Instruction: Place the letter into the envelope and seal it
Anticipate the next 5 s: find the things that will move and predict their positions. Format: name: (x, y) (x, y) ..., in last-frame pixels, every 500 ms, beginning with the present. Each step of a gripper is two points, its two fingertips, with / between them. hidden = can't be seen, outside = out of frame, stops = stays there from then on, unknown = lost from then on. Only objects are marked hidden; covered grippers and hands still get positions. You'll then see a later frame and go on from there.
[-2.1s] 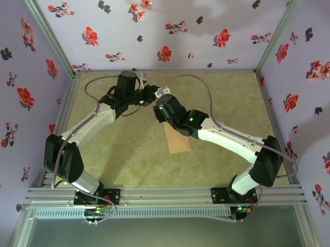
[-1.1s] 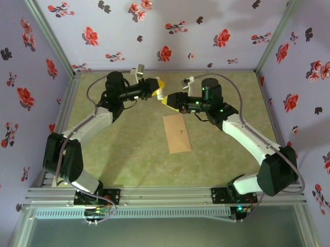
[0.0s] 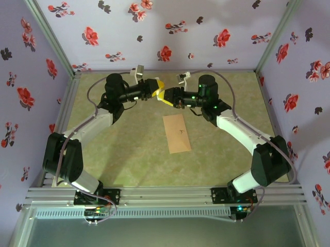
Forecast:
white glue stick: (158, 90) (158, 91) (158, 92) (158, 96) (160, 99) (156, 116) (156, 117) (157, 119) (157, 122) (156, 123) (154, 126)
robot's left gripper: (163, 86)/(164, 84) (163, 87)/(164, 85) (162, 90)/(164, 87) (161, 93)/(163, 91) (164, 96)/(166, 95) (159, 113)/(162, 115) (160, 114)/(163, 118) (161, 115)/(164, 119) (162, 118)/(164, 122) (158, 122)/(161, 125) (156, 125)/(159, 128)
robot's right gripper: (159, 96)/(161, 98) (160, 97)/(161, 99) (157, 100)/(160, 100) (156, 104)/(159, 103) (166, 110)/(177, 108) (190, 109)/(201, 111) (196, 110)/(207, 113) (201, 112)/(212, 117) (206, 114)/(218, 119) (217, 119)/(227, 123) (219, 123)/(227, 126)

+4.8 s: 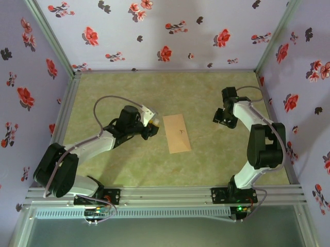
white glue stick: (154, 126) (154, 126) (154, 126) (154, 126) (154, 126) (155, 128) (158, 130) (160, 133) (161, 135) (161, 137) (161, 137)
clear glue stick cap: (219, 126) (219, 126) (219, 126) (219, 126) (220, 125) (211, 119) (193, 118) (179, 121) (176, 125) (172, 129) (172, 130)
robot's left gripper: (156, 125)/(159, 127) (156, 125)/(159, 128) (156, 125)/(159, 128) (156, 125)/(159, 128) (157, 125)/(159, 128) (159, 126)/(161, 129) (163, 129)/(164, 132) (167, 130)/(168, 134) (167, 135)/(167, 138) (168, 137)/(168, 141) (168, 137)/(168, 141)
robot's right gripper: (217, 122)/(226, 125) (220, 123)/(227, 125) (220, 122)/(225, 125) (220, 123)/(224, 124) (220, 123)/(224, 124) (215, 116)/(218, 118) (191, 115)/(194, 117) (176, 118)/(179, 120) (172, 125)/(175, 126) (172, 128)/(174, 130) (171, 128)/(174, 130)

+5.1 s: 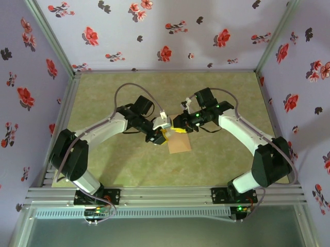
white glue stick: (161, 137) (161, 137) (161, 138) (162, 137) (160, 139) (158, 138) (155, 138) (154, 139) (157, 136) (158, 135) (160, 134)
clear glue stick cap: (172, 130) (172, 131) (171, 131) (170, 132) (167, 133) (165, 132) (161, 132) (160, 132) (161, 129) (163, 128) (164, 127)
robot's left gripper: (168, 137)/(168, 141) (168, 137)/(168, 141) (167, 138)/(168, 141) (168, 136)/(169, 140) (166, 138)/(167, 141) (164, 135)/(165, 139) (160, 136)/(162, 139) (160, 138)/(161, 140) (162, 134)/(164, 137) (165, 133)/(166, 136) (165, 132)/(167, 135)
robot's right gripper: (171, 128)/(174, 130) (172, 130)/(174, 131) (171, 130)/(173, 131) (169, 130)/(171, 132) (166, 132)/(168, 133) (164, 130)/(166, 131) (159, 130)/(161, 131) (159, 131)/(161, 132) (159, 129)/(162, 131) (162, 127)/(166, 129) (165, 123)/(169, 125)

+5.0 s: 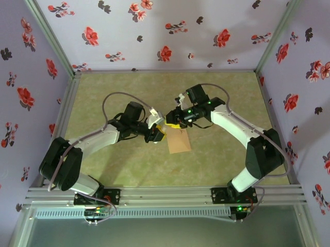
white glue stick: (160, 134) (160, 133) (159, 134) (158, 135) (150, 133) (146, 130) (144, 131) stops
clear glue stick cap: (164, 127) (164, 127) (163, 128) (162, 129) (153, 126) hidden hidden hidden (144, 127) stops
robot's left gripper: (165, 132)/(167, 135) (165, 132)/(167, 135) (165, 133)/(167, 135) (163, 133)/(164, 136) (152, 132)/(155, 133) (145, 128)/(150, 128) (142, 131)/(147, 130) (139, 131)/(148, 131) (135, 111)/(152, 110) (113, 102)/(131, 101) (93, 113)/(112, 111)
robot's right gripper: (165, 123)/(169, 125) (166, 124)/(169, 125) (165, 125)/(168, 126) (164, 125)/(166, 127) (169, 118)/(172, 120) (182, 117)/(184, 120) (183, 119)/(186, 121) (184, 119)/(187, 121) (187, 115)/(197, 121) (205, 104)/(222, 110) (221, 107)/(241, 112)

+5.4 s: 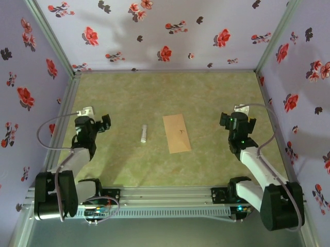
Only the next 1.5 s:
robot's right gripper: (228, 114)/(248, 118) (228, 113)/(246, 117) (222, 114)/(240, 117) (223, 113)/(240, 116)

